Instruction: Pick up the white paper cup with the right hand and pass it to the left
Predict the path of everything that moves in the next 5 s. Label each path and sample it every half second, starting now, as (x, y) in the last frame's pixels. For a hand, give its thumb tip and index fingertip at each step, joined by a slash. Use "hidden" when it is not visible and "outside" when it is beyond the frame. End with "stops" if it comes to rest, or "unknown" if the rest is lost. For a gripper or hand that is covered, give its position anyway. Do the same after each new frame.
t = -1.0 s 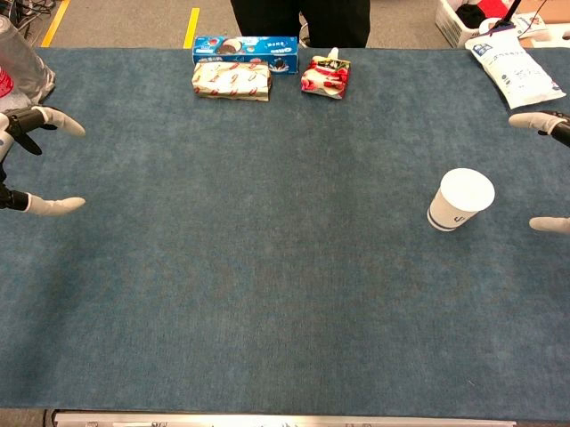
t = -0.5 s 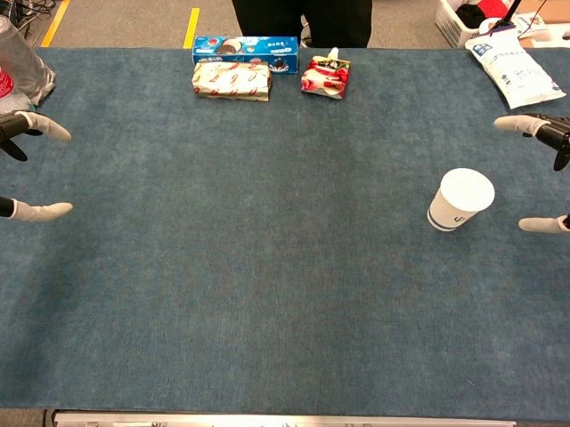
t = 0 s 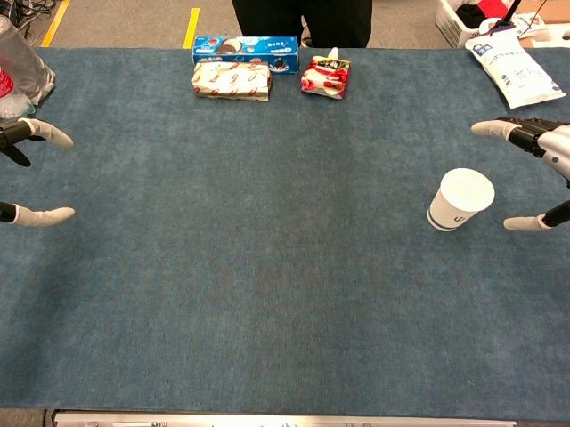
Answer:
white paper cup: (460, 198) (460, 198) (460, 198) (460, 198) (460, 198) (461, 199) (462, 199) (461, 191) (434, 163) (391, 150) (361, 145)
left robot hand: (75, 211)/(73, 146) (75, 210)/(73, 145) (75, 212)/(74, 146) (77, 216)/(77, 151) (81, 219)/(81, 155) (83, 222)/(83, 159) (85, 224)/(86, 160) (92, 222)/(93, 158) (123, 217)/(128, 151) (177, 209)/(184, 140) (225, 203)/(230, 132)
right robot hand: (504, 223)/(471, 129) (483, 217)/(446, 130) (471, 225)/(431, 144) (473, 228)/(429, 153) (479, 226)/(428, 158) (472, 223)/(427, 170) (468, 214)/(442, 184) (465, 203)/(445, 178) (440, 176)/(421, 148) (398, 163)/(379, 135) (369, 160)/(349, 129)

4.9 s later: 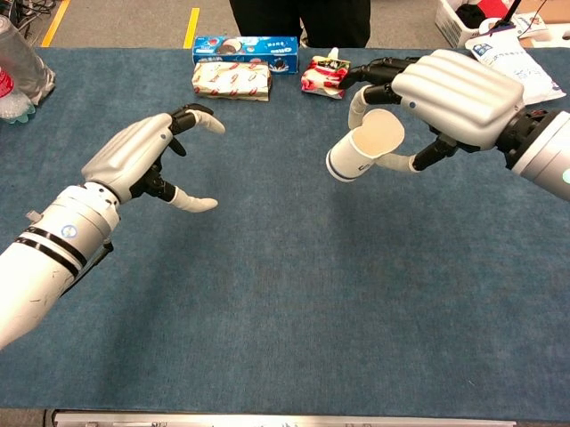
white paper cup: (365, 145) (342, 146) (327, 145) (315, 149) (306, 152) (302, 152) (303, 152) (300, 157) (301, 160) (298, 163) (298, 165)
left robot hand: (217, 203)/(224, 133) (256, 203)/(258, 132) (285, 195)/(282, 125) (300, 194)/(296, 123) (304, 198)/(297, 127) (304, 198)/(293, 133) (303, 198)/(289, 146) (302, 198)/(285, 152) (301, 202)/(283, 154) (298, 205)/(280, 156) (298, 206)/(280, 158)
right robot hand: (373, 159)/(354, 129) (352, 161)/(330, 130) (338, 160)/(316, 129) (326, 164)/(303, 133) (317, 167)/(294, 137) (314, 169)/(290, 138) (316, 168)/(293, 137) (318, 172)/(288, 130) (325, 184)/(268, 87) (329, 183)/(267, 73) (337, 182)/(277, 68)

